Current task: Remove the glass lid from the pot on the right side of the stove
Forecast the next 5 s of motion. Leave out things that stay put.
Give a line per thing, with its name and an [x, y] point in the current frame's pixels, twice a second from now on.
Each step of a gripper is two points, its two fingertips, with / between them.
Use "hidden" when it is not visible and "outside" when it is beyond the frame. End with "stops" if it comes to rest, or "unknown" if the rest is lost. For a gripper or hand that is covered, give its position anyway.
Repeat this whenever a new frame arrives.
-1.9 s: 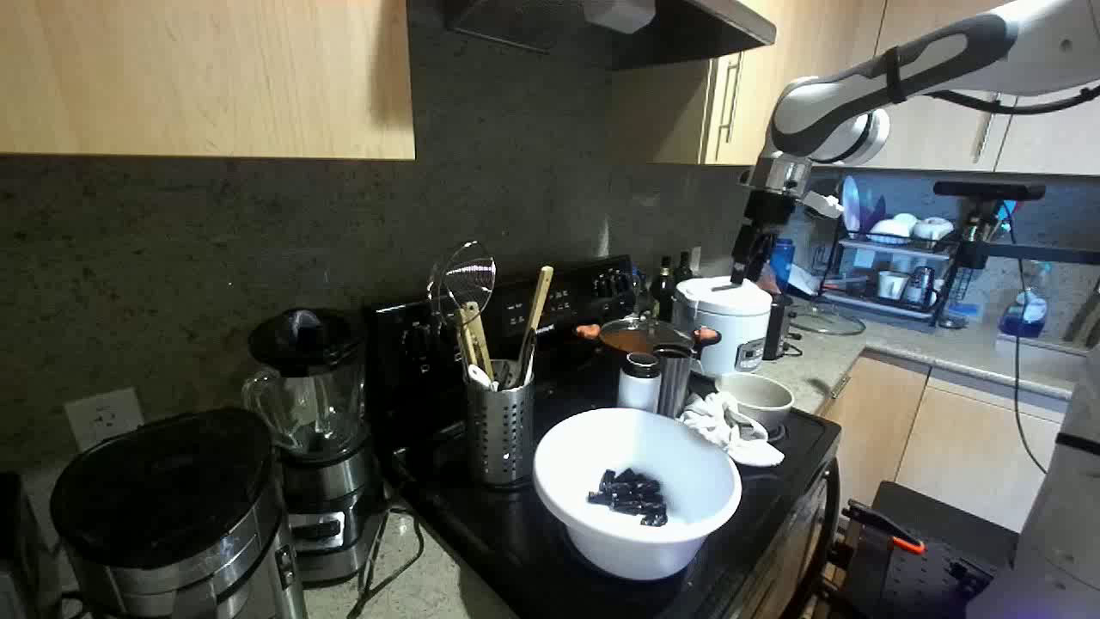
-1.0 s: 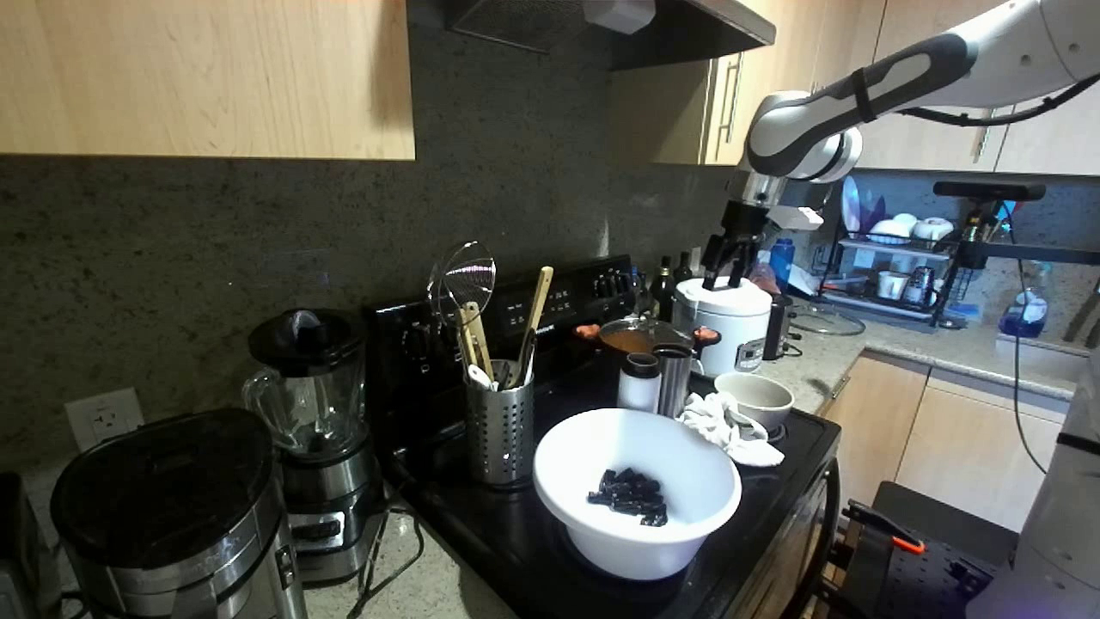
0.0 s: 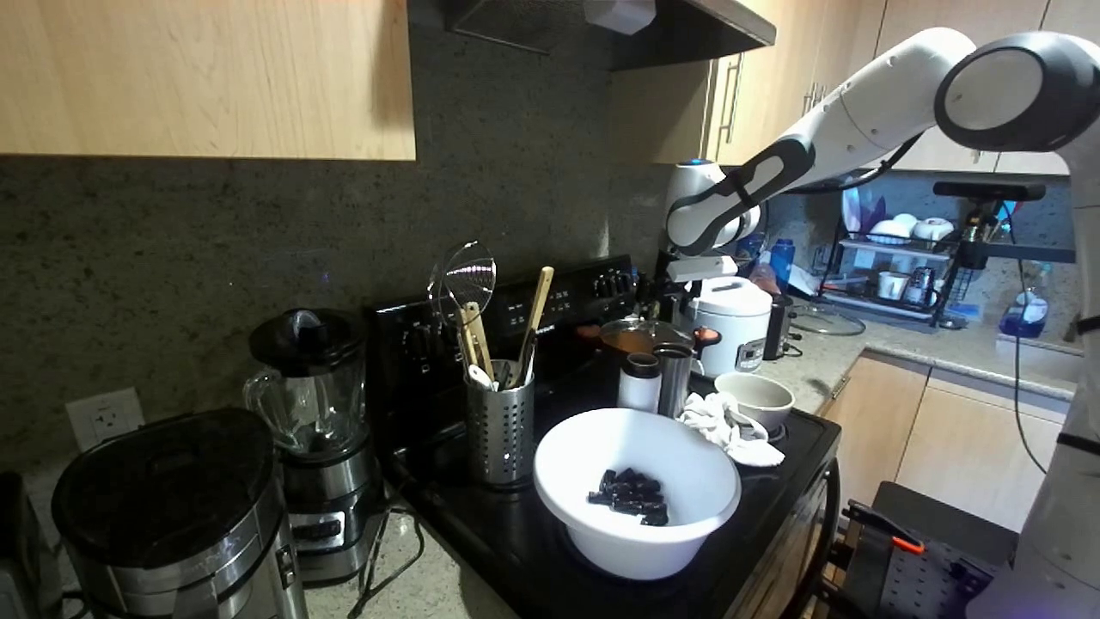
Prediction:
glass lid: [644, 334] [644, 334] [647, 334] [650, 330] [650, 316] [636, 292] [619, 289] [614, 320] [613, 331] [599, 329] [581, 324]
gripper: [681, 312]/[648, 317] [673, 320]/[648, 323] [658, 323]/[651, 324] [657, 322]/[652, 323] [654, 302]/[648, 302] [644, 267]/[638, 267] [624, 269]/[618, 269] [618, 302]/[612, 302] [617, 311]/[611, 311] [602, 306]/[596, 305] [584, 301]/[577, 300]

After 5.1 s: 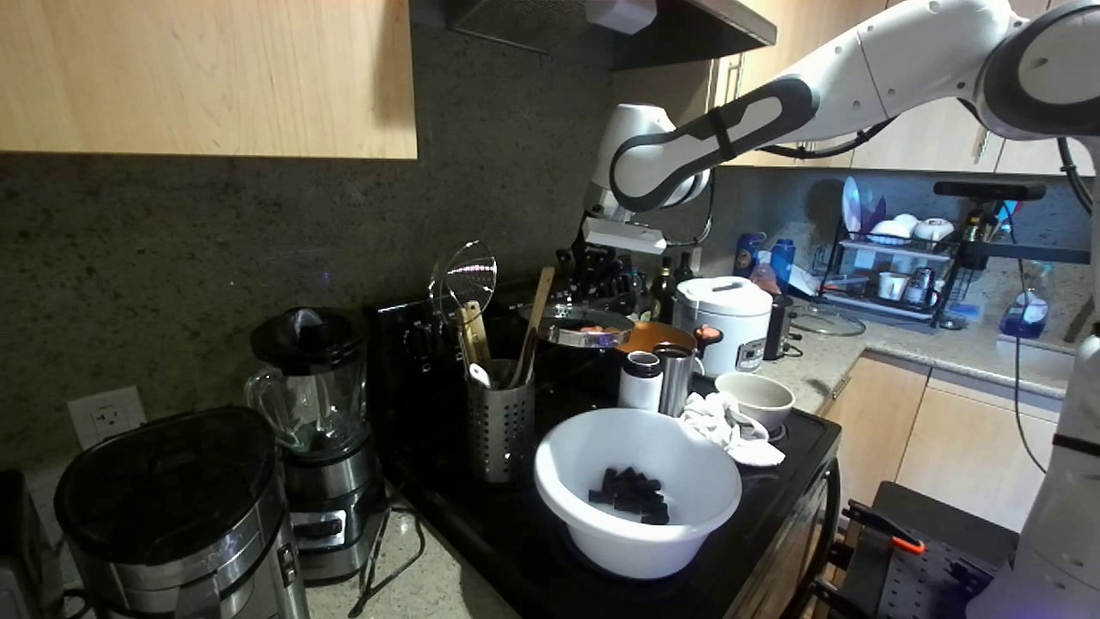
glass lid: [576, 323] [583, 331] [588, 342] [587, 349] [585, 354] [581, 363] [577, 371] [577, 375] [581, 379] stops
gripper: [581, 301]/[575, 300] [584, 310]/[578, 309] [593, 324]/[586, 324] [593, 332]/[587, 332] [591, 336]/[584, 336] [585, 348]/[579, 348] [579, 356]/[573, 356] [579, 363]/[572, 363] [583, 365]/[576, 365] stops

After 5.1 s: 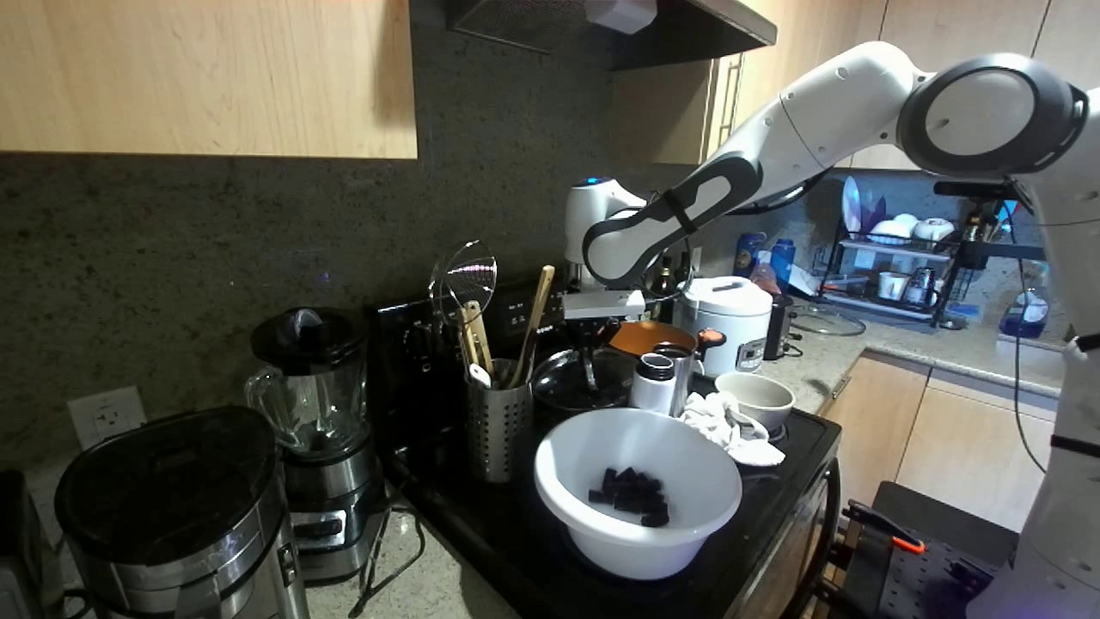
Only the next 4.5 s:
glass lid: [586, 378] [591, 374] [596, 372] [601, 370] [596, 393] [586, 408] stops
gripper: [589, 363]/[582, 363] [588, 362]/[582, 363] [608, 354]/[602, 354] [606, 355]/[599, 355] [599, 380]/[593, 381] [596, 378]/[576, 379] [599, 361]/[559, 363] [597, 343]/[557, 346] [604, 321]/[565, 328] [625, 315]/[589, 324]

